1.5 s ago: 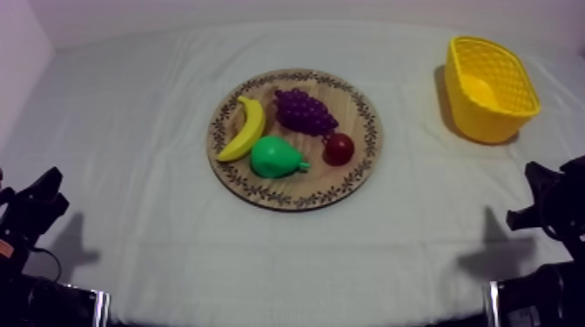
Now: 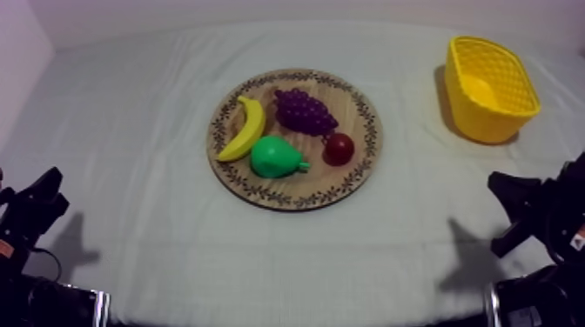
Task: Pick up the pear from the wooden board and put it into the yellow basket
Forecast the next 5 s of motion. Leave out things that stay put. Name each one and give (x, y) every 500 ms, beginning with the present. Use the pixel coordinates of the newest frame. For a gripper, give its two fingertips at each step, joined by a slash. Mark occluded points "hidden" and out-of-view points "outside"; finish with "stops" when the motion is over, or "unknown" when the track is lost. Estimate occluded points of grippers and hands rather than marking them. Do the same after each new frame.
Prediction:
green toy pear: (276, 157) (276, 157) (276, 157) (276, 157) (276, 157) (276, 157) (276, 157) (276, 157) (276, 155) (297, 126) (350, 53)
robot's right gripper: (498, 175)/(499, 175) (476, 156)/(478, 152) (447, 79)/(449, 73) (346, 48)/(347, 40) (312, 83)/(318, 46) (299, 142)/(307, 83) (285, 178)/(295, 119) (267, 177)/(280, 123) (265, 174)/(276, 134) (262, 147)/(274, 107) (295, 44)/(325, 6)

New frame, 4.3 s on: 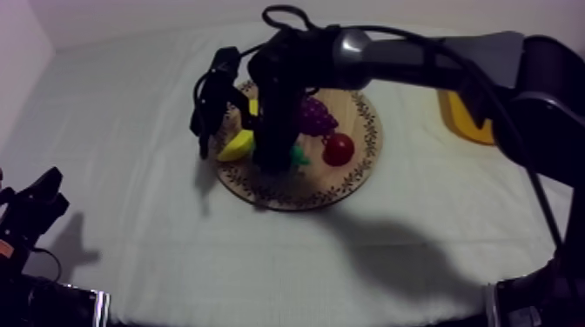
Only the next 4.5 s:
green toy pear: (276, 154) (329, 82) (381, 10) (486, 21) (504, 53) (493, 82) (484, 91) stops
robot's right gripper: (266, 168)/(277, 129) (266, 80)/(287, 37) (366, 12)/outside (478, 14)/(510, 10) (504, 54)/(533, 54) (477, 76)/(512, 74) (480, 52)/(520, 51) (498, 31)/(525, 31) (524, 88)/(531, 87) (532, 159)/(532, 159)

